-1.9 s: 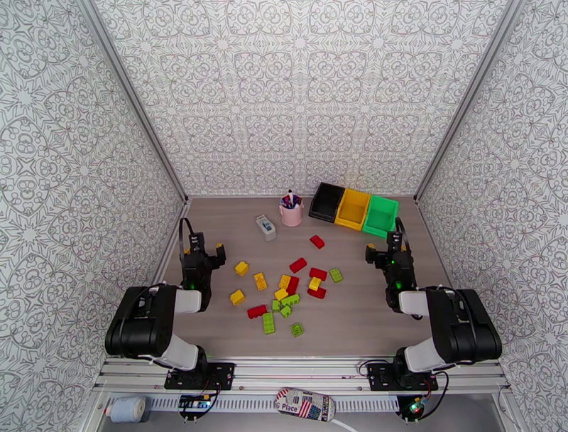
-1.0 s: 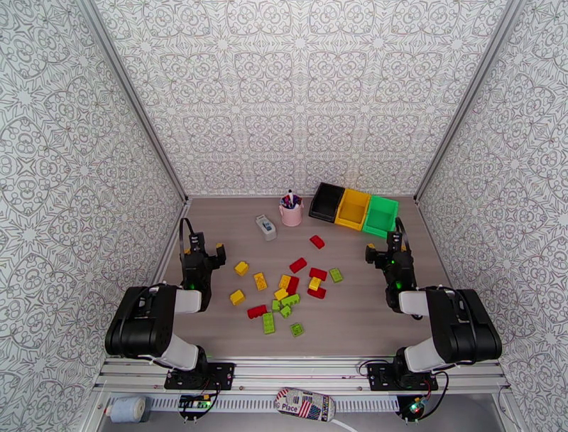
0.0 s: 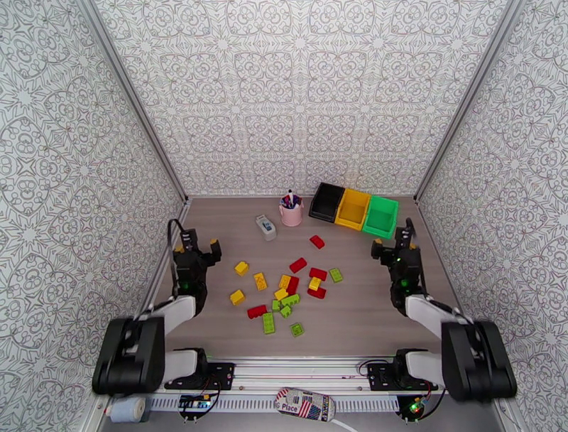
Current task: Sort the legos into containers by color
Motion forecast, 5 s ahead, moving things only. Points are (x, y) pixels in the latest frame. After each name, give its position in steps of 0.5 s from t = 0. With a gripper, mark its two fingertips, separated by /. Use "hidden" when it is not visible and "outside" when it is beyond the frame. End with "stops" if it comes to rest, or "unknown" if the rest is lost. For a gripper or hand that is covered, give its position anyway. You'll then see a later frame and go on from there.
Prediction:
black bin: (326, 203) (326, 203) (326, 203) (326, 203) (326, 203) (329, 200) (331, 210) (331, 225) (328, 222) stops
yellow bin: (352, 209) (352, 209) (352, 209) (352, 209) (352, 209) (354, 209) (358, 220) (359, 234) (356, 231) stops
green bin: (381, 216) (381, 216) (381, 216) (381, 216) (381, 216) (381, 218) (386, 232) (389, 244) (386, 242) stops
left gripper: (178, 246)/(214, 240) (175, 239)/(204, 235) (217, 231)/(238, 228) (274, 220)/(287, 227) (302, 220)/(312, 232) (302, 222)/(311, 235) (301, 226)/(310, 240) (304, 236)/(312, 250) (300, 236)/(309, 251) (292, 237)/(301, 252) (280, 247)/(290, 261)
right gripper: (378, 240)/(413, 245) (387, 239)/(416, 246) (378, 227)/(400, 234) (369, 217)/(388, 225) (364, 211)/(379, 218) (365, 213)/(373, 216) (369, 225)/(375, 227) (371, 239)/(377, 241) (368, 236)/(375, 238) (364, 230)/(380, 237) (349, 248)/(367, 254)

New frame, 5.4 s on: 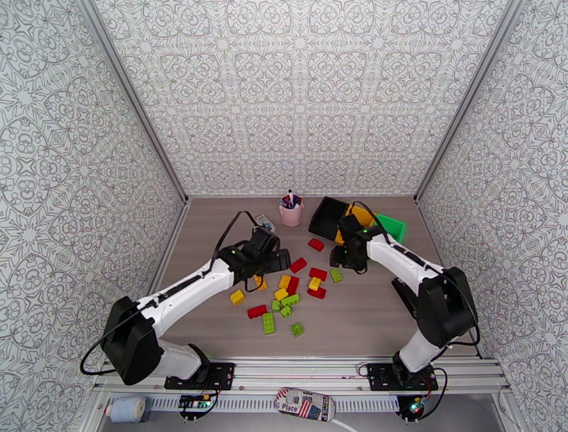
medium green lego brick: (335, 275) (335, 275) (335, 275) (337, 275) (340, 271) (362, 254) (383, 240) (382, 239) (378, 241) stops
left gripper: (270, 255)/(280, 268) (276, 264)/(286, 280) (278, 265)/(286, 280) (280, 265)/(286, 279) (278, 258)/(286, 270) (297, 239)/(298, 252) (328, 228)/(326, 243) (324, 233)/(323, 248) (287, 249)/(285, 265) (250, 275)/(250, 291) (238, 291)/(236, 310)
right gripper: (336, 263)/(357, 268) (338, 267)/(359, 272) (335, 272)/(355, 276) (331, 277)/(349, 279) (333, 272)/(348, 273) (356, 252)/(369, 256) (378, 236)/(392, 243) (377, 234)/(394, 242) (335, 265)/(353, 269) (296, 313)/(315, 309) (288, 332)/(305, 325)

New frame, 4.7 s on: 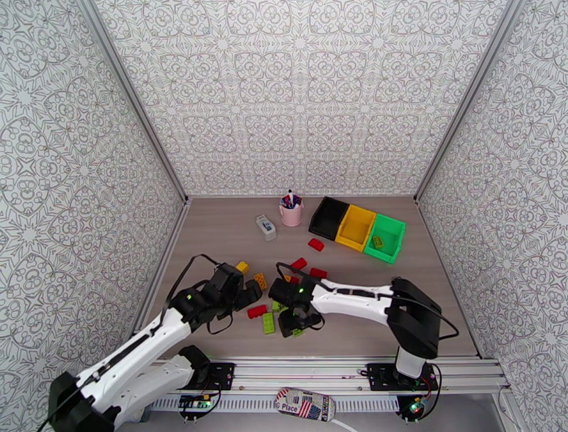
square green lego brick: (296, 329) (296, 329) (302, 318) (317, 292) (354, 268) (391, 244) (384, 244) stops
left gripper: (238, 286)/(238, 303) (238, 295)/(235, 315) (250, 293)/(245, 315) (277, 277)/(274, 297) (322, 244)/(314, 264) (356, 223)/(349, 242) (345, 221)/(338, 240) (308, 231)/(299, 251) (264, 257)/(257, 278) (239, 277)/(233, 300) (230, 290)/(222, 316)
right gripper: (287, 332)/(306, 324) (289, 332)/(305, 326) (297, 320)/(309, 318) (312, 291)/(324, 294) (351, 264)/(360, 271) (388, 239)/(397, 247) (388, 230)/(402, 243) (370, 239)/(387, 252) (323, 277)/(341, 281) (287, 316)/(304, 310) (279, 319)/(294, 311)

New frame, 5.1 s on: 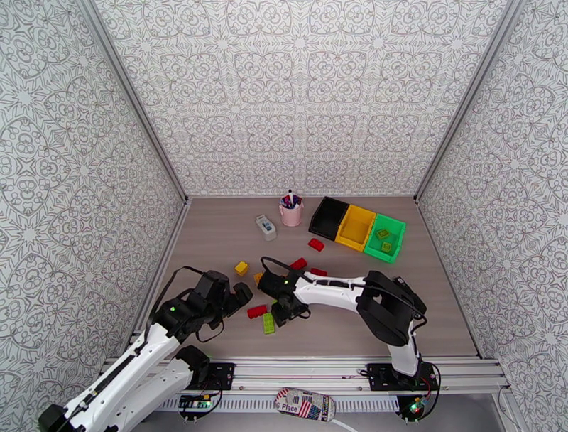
square green lego brick: hidden hidden hidden hidden hidden (388, 236) (386, 248) stops
left gripper: (228, 292)/(220, 319) (249, 281)/(241, 306) (270, 269)/(262, 292) (291, 257)/(283, 279) (329, 235)/(319, 255) (349, 216)/(343, 236) (332, 221)/(323, 241) (289, 243)/(280, 265) (239, 269)/(233, 295) (212, 290)/(206, 318) (209, 301)/(200, 330)
right gripper: (279, 318)/(294, 310) (293, 302)/(307, 298) (308, 286)/(320, 285) (323, 270)/(333, 273) (369, 249)/(379, 254) (384, 232)/(393, 238) (383, 228)/(397, 237) (338, 259)/(355, 263) (283, 300)/(301, 296) (257, 327)/(278, 322) (261, 326)/(276, 323)

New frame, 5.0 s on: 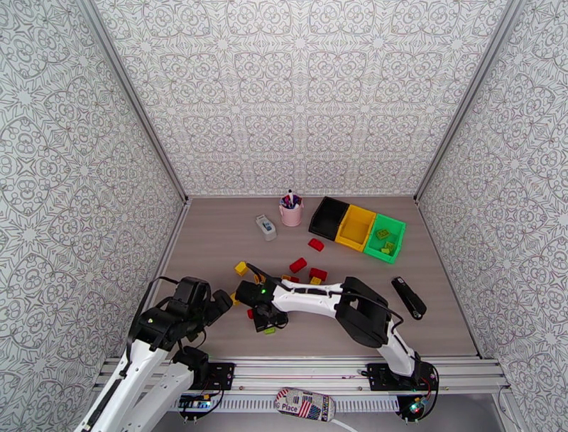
long green lego brick: (268, 323) (269, 319) (315, 290) (361, 260) (386, 238) (380, 243) hidden hidden (379, 244) stops
left gripper: (209, 301)/(200, 330) (213, 297)/(204, 330) (267, 267)/(260, 295) (321, 236)/(316, 259) (347, 216)/(344, 238) (333, 221)/(327, 242) (298, 235)/(289, 256) (259, 259)/(249, 283) (231, 281)/(223, 307) stops
right gripper: (261, 326)/(276, 323) (263, 322)/(276, 317) (309, 290)/(322, 290) (355, 258)/(367, 263) (382, 232)/(395, 240) (382, 228)/(398, 238) (347, 244)/(365, 251) (308, 277)/(328, 277) (283, 309)/(303, 302) (279, 311)/(301, 302) (281, 305)/(300, 298)

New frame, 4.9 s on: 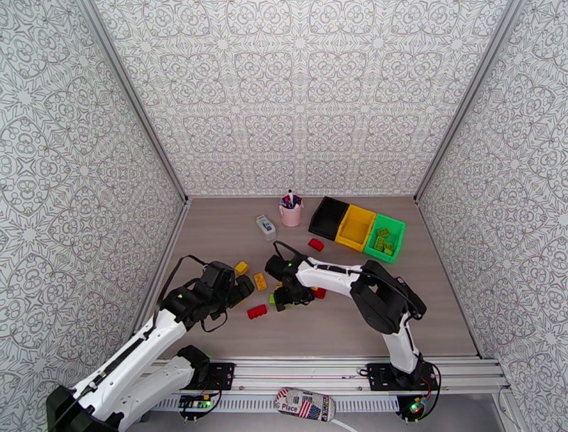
long green lego brick: (289, 301) (289, 300) hidden hidden (355, 264) (378, 242) (385, 237) (377, 247) stops
left gripper: (231, 284)/(222, 309) (233, 281)/(225, 306) (257, 268)/(249, 291) (300, 249)/(293, 268) (324, 236)/(316, 257) (325, 226)/(317, 247) (309, 236)/(300, 255) (283, 254)/(274, 275) (254, 267)/(243, 292) (236, 281)/(225, 306) (231, 286)/(220, 311)
right gripper: (281, 306)/(300, 299) (281, 303)/(299, 297) (287, 290)/(304, 286) (322, 271)/(339, 276) (347, 261)/(363, 267) (371, 237)/(387, 247) (380, 227)/(396, 238) (369, 237)/(387, 249) (308, 274)/(328, 278) (269, 293)/(291, 293) (264, 298)/(283, 297)

